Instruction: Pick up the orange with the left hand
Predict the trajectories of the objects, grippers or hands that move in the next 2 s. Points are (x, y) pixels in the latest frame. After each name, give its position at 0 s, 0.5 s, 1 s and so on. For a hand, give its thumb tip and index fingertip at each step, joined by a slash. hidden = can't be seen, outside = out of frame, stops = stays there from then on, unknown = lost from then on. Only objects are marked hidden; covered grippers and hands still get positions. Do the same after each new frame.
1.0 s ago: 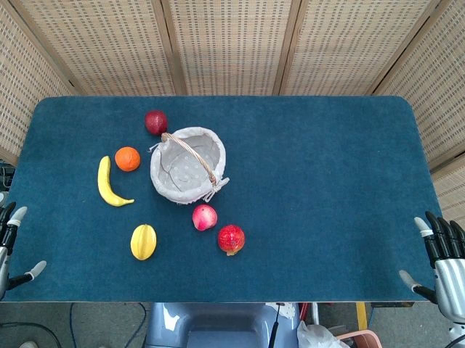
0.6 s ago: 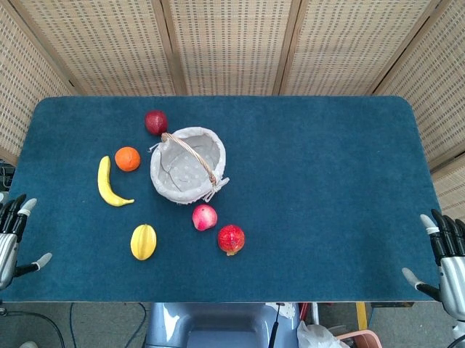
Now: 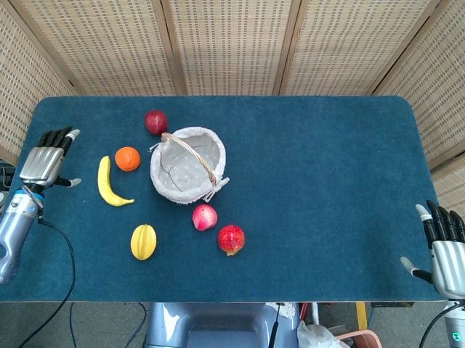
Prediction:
orange: (127, 159) (127, 159) (128, 163) (103, 147) (150, 165)
left robot hand: (80, 181)/(78, 130) (119, 176)/(119, 131) (131, 175)/(131, 150) (107, 162)/(104, 131) (151, 181)/(154, 148)

